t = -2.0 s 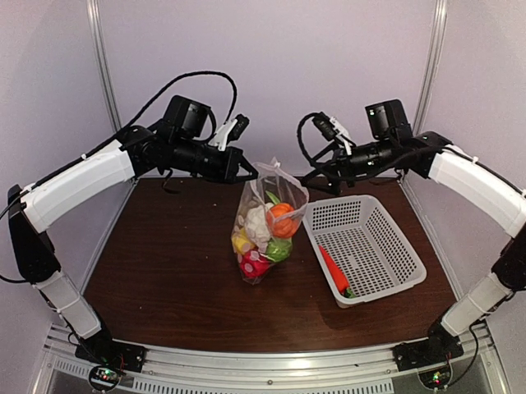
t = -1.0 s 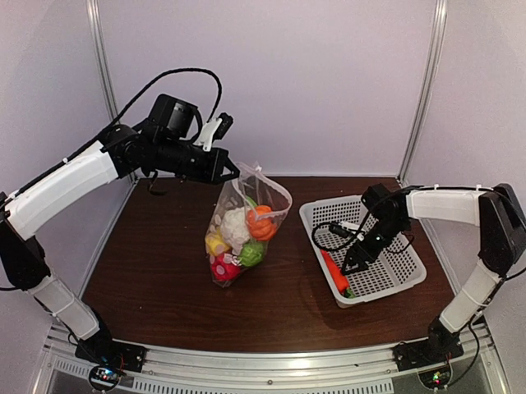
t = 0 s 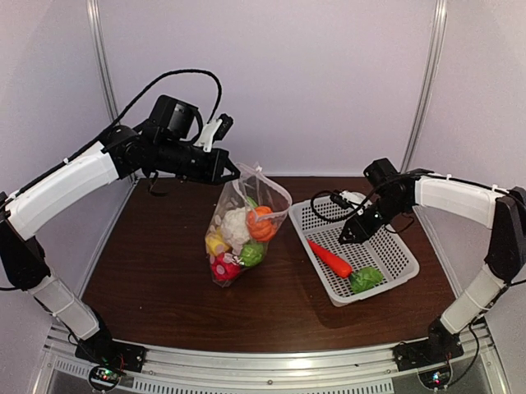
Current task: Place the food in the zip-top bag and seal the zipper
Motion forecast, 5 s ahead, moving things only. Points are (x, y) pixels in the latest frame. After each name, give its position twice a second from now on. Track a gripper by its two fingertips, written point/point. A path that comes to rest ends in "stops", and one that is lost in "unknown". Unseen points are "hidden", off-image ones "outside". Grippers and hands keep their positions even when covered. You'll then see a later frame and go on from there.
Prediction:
clear zip-top bag: (244, 223) (244, 223) (245, 223) (250, 226) (255, 228) (261, 230) (251, 230) (250, 229) (252, 230) (251, 231) (242, 229)
toy carrot with green leaves: (345, 268) (344, 268) (346, 268) (356, 194) (319, 175) (279, 159) (267, 186) (270, 206) (274, 210) (271, 215) (258, 229)
orange toy pumpkin: (261, 223) (261, 223) (262, 224) (266, 228) (272, 230) (278, 231) (272, 230) (270, 232) (273, 233) (271, 229) (258, 237)
white toy cauliflower: (237, 226) (237, 226) (238, 226) (241, 227) (247, 228) (253, 229) (243, 226) (241, 230) (243, 231) (241, 229) (239, 223)
green toy apple: (251, 253) (251, 253) (251, 253) (253, 254) (258, 256) (264, 258) (251, 255) (249, 259) (252, 261) (252, 258) (233, 253)
red white-spotted toy mushroom: (225, 267) (225, 267) (225, 267) (225, 266) (231, 267) (237, 268) (223, 263) (220, 266) (223, 268) (224, 268) (208, 247)
yellow toy food: (217, 243) (217, 243) (217, 243) (219, 242) (225, 243) (233, 243) (222, 237) (221, 240) (223, 242) (218, 244) (216, 225)
robot's left gripper: (238, 175)/(239, 175) (239, 176)/(239, 176) (239, 176)/(240, 176) (248, 180)/(249, 180) (256, 180)/(256, 180) (256, 176)/(257, 176) (253, 173)/(253, 172) (248, 176)/(249, 176) (250, 177)/(251, 177) (251, 179)/(251, 179) (251, 187)/(251, 186)
robot's right gripper: (340, 242)/(346, 238) (323, 254)/(332, 247) (326, 260)/(331, 257) (339, 178)/(344, 174) (291, 131)/(292, 128) (271, 138)/(270, 135) (261, 174)/(262, 170) (273, 170)/(280, 155) (284, 175)/(290, 165) (284, 179)/(285, 175) (269, 206)/(270, 203)

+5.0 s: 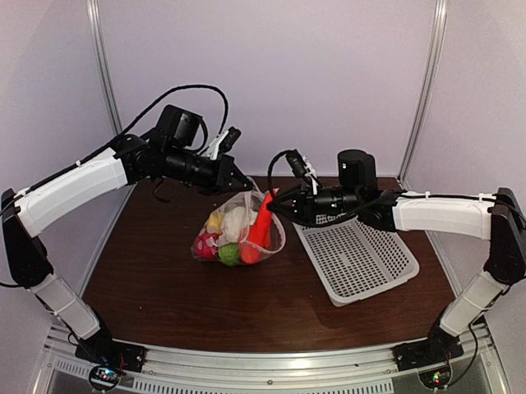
clear zip-top bag: (241, 229) (242, 227) (244, 227) (247, 226) (251, 228) (253, 229) (253, 230) (253, 230) (253, 230) (255, 232) (260, 236)
toy carrot with green leaves: (257, 230) (247, 229) (255, 233) (265, 237) (270, 237) (274, 228) (271, 213) (265, 206) (257, 206) (249, 216) (251, 220)
orange toy pumpkin: (256, 238) (254, 240) (256, 239) (256, 240) (256, 248) (263, 247) (265, 245) (262, 247) (262, 249) (269, 247) (270, 255)
white toy cauliflower: (238, 222) (243, 220) (246, 219) (251, 219) (259, 225) (262, 225) (263, 225) (263, 225) (261, 227) (258, 232) (266, 236)
green toy apple: (232, 253) (232, 247) (237, 246) (241, 247) (243, 254) (247, 256) (248, 255) (248, 256) (249, 257) (253, 259) (256, 268)
red white-spotted toy mushroom: (207, 245) (214, 236) (218, 235) (220, 238) (226, 246) (227, 250) (227, 250) (227, 250) (227, 251) (228, 255) (231, 263)
yellow toy food: (216, 223) (228, 218) (229, 216) (232, 216) (239, 223) (238, 225) (237, 225) (236, 226) (235, 229) (235, 233) (240, 241)
robot's right gripper: (267, 207)/(269, 205) (251, 209)/(253, 206) (248, 208)/(256, 203) (274, 194)/(290, 176) (297, 233)/(298, 206) (295, 237)/(292, 223) (294, 194)/(295, 189) (294, 177)/(295, 171) (265, 198)/(266, 192) (259, 223)/(265, 194) (314, 199)/(317, 172)

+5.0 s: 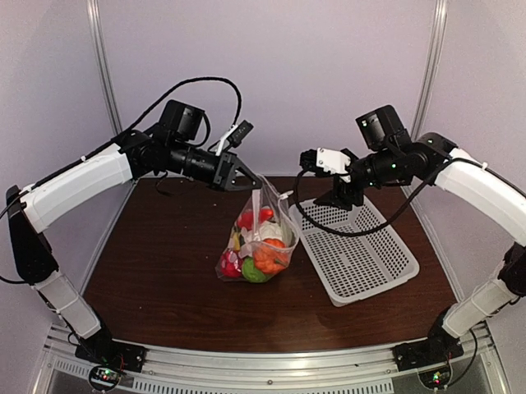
clear zip-top bag: (261, 236) (258, 238) (258, 238) (255, 241) (253, 243) (254, 241) (256, 244) (257, 241) (260, 238) (268, 232) (275, 227)
toy carrot with green leaves: (251, 220) (252, 223) (252, 222) (249, 225) (246, 231) (249, 231) (251, 235) (251, 231) (254, 227) (262, 222) (268, 217)
orange toy pumpkin: (270, 255) (266, 261) (263, 259) (256, 262) (243, 264) (236, 257) (237, 258) (236, 253) (239, 248) (249, 236) (258, 232)
white toy cauliflower: (267, 236) (268, 240) (265, 239) (266, 239) (269, 241) (271, 245) (273, 248) (272, 246) (274, 244) (282, 237) (290, 234)
green toy apple: (256, 268) (253, 271) (253, 271) (260, 273) (268, 276) (263, 279) (264, 283) (261, 281) (262, 279) (264, 271) (272, 267)
red white-spotted toy mushroom: (232, 263) (231, 263) (232, 264) (237, 267) (245, 273) (247, 278) (247, 281) (246, 278) (246, 276) (245, 270) (253, 267)
yellow toy food: (240, 241) (240, 242) (243, 243) (261, 248) (289, 258) (292, 262) (293, 266) (293, 266) (293, 266) (295, 262) (300, 257)
robot's left gripper: (261, 186)/(261, 186) (261, 191)/(261, 191) (260, 192)/(260, 192) (233, 166)/(240, 170) (239, 155)/(252, 177) (265, 167)/(274, 182) (275, 180)/(282, 191) (278, 182)/(279, 185) (274, 183)/(276, 186) (253, 187)/(255, 189) (235, 195)/(236, 197)
robot's right gripper: (314, 203)/(316, 177) (301, 211)/(300, 190) (289, 206)/(289, 197) (281, 178)/(281, 178) (278, 203)/(279, 203) (287, 189)/(287, 189) (289, 190)/(289, 190) (291, 189)/(291, 189) (301, 184)/(301, 184) (320, 179)/(320, 178) (329, 177)/(329, 177)

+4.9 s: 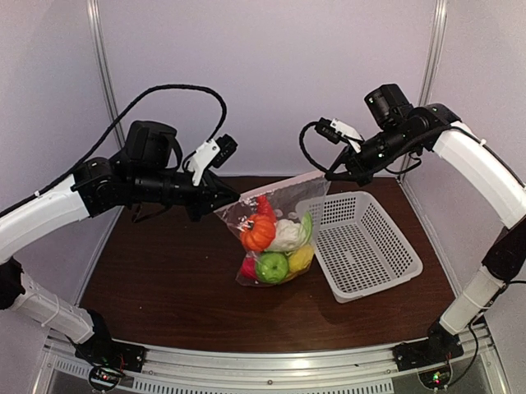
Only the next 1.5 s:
clear zip-top bag: (275, 227) (276, 223) (264, 208) (249, 194)
toy carrot with green leaves: (268, 217) (268, 213) (257, 197) (246, 184)
orange toy pumpkin: (257, 232) (257, 228) (245, 212) (233, 201)
white toy cauliflower: (289, 234) (289, 230) (277, 215) (264, 194)
green toy apple: (271, 268) (273, 263) (263, 243) (247, 214)
yellow toy food: (300, 258) (301, 254) (291, 238) (269, 208)
robot's left gripper: (235, 194)/(237, 197) (224, 199)/(226, 202) (209, 169)/(211, 170) (208, 202)/(216, 213)
robot's right gripper: (329, 177)/(329, 177) (330, 176)/(330, 176) (301, 148)/(301, 148) (300, 224)/(302, 213)

